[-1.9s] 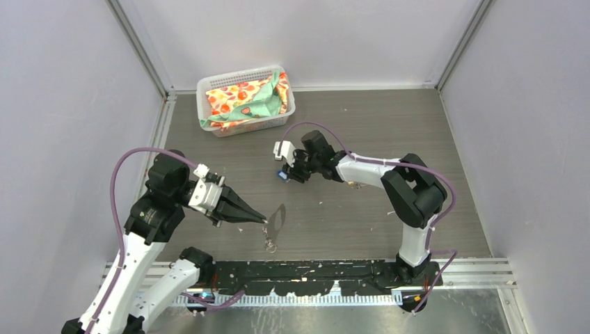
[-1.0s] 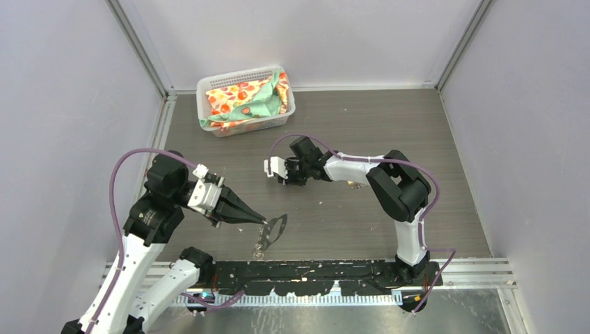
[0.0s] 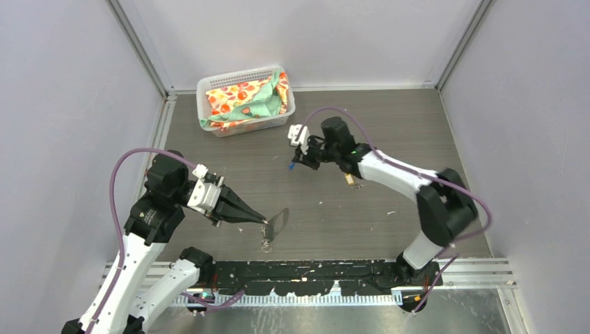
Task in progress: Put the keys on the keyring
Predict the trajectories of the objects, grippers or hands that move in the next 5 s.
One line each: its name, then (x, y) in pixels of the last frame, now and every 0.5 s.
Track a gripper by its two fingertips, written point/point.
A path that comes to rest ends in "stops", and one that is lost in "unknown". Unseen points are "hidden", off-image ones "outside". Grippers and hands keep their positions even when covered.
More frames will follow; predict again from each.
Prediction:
large metal keyring with small rings: (275, 227) (274, 227) (275, 223) (281, 221) (287, 219) (290, 216) (292, 213) (289, 218) (289, 219) (290, 216) (292, 213)
key with blue tag: (292, 165) (316, 178) (316, 199) (311, 202) (305, 206) (302, 207) (301, 207) stops
robot's left gripper: (265, 218)/(265, 219) (268, 216)/(267, 216) (270, 213)/(270, 213) (278, 206)/(278, 207) (284, 203)/(284, 203) stops
robot's right gripper: (293, 161)/(293, 161) (311, 171)/(311, 171) (314, 191)/(314, 191) (305, 200)/(305, 200) (305, 198)/(305, 198) (303, 199)/(303, 199) (301, 202)/(301, 202) stops

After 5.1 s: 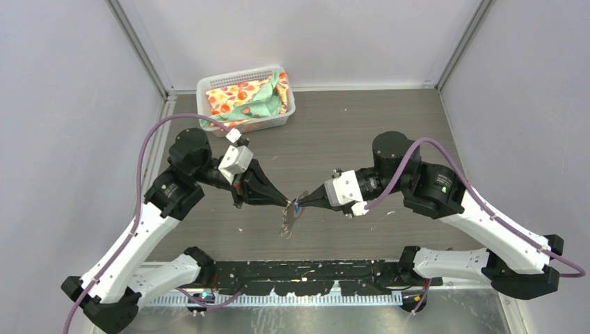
robot's right gripper: (298, 203)/(298, 203) (298, 203)/(298, 203) (294, 203)/(294, 203) (296, 200)/(296, 200) (310, 204)/(310, 204) (301, 206)/(301, 206) stops

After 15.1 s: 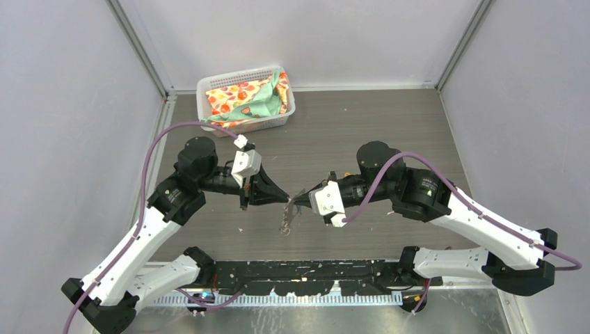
large metal keyring with small rings: (291, 211) (291, 216) (293, 217) (295, 221) (293, 226) (280, 219) (265, 216) (263, 230) (267, 240) (266, 226) (266, 220)
key with blue tag: (299, 209) (297, 209) (298, 207) (299, 208) (297, 222) (295, 234) (294, 237) (291, 239) (292, 236) (292, 235) (287, 237)
robot's left gripper: (289, 198)/(289, 199) (289, 200)/(289, 201) (289, 205)/(289, 206) (288, 207)/(288, 208) (287, 209)/(286, 209) (277, 209)/(277, 210) (259, 210)/(259, 210) stops
robot's right gripper: (294, 200)/(294, 200) (291, 198)/(291, 198) (289, 195)/(289, 195) (287, 199)/(287, 199) (288, 206)/(288, 206) (306, 225)/(305, 193) (294, 229)/(304, 206) (292, 241)/(299, 226) (294, 239)/(299, 227) (297, 237)/(301, 227) (295, 237)/(296, 235)

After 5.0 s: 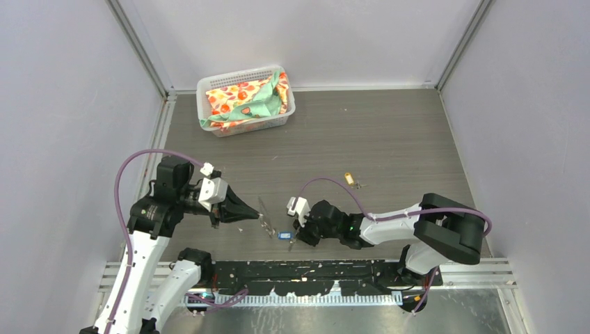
large metal keyring with small rings: (266, 220) (265, 219) (266, 218) (266, 220) (266, 221) (264, 229) (263, 234) (267, 225) (267, 227) (268, 229) (275, 228)
key with blue tag: (287, 237) (288, 237) (287, 237) (286, 238) (286, 238) (287, 234) (289, 227) (290, 209) (279, 209) (270, 209) (273, 212)
robot's right gripper: (295, 236)/(296, 235) (296, 235)/(299, 229) (291, 243)/(292, 230) (289, 242)/(289, 232) (287, 240)/(287, 231) (287, 237)/(287, 237) (293, 226)/(293, 226) (299, 208)/(299, 208) (288, 202)/(288, 202) (276, 214)/(276, 214) (279, 218)/(279, 218)

